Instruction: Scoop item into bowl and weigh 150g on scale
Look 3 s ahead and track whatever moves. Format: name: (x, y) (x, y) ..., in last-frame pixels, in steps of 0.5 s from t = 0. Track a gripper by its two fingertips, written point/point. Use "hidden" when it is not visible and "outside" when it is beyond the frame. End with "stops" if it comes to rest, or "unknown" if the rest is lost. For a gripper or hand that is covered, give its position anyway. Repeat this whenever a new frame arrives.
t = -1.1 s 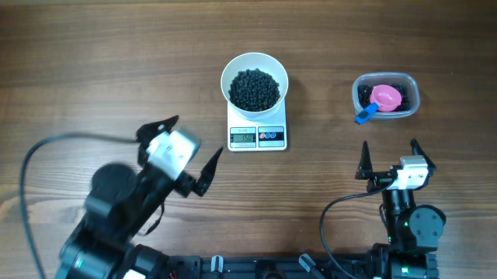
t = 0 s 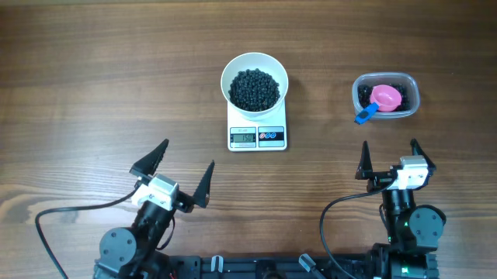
robot's left gripper: (169, 140)/(212, 161) (174, 141)/(215, 162) (181, 149)/(219, 168) stops

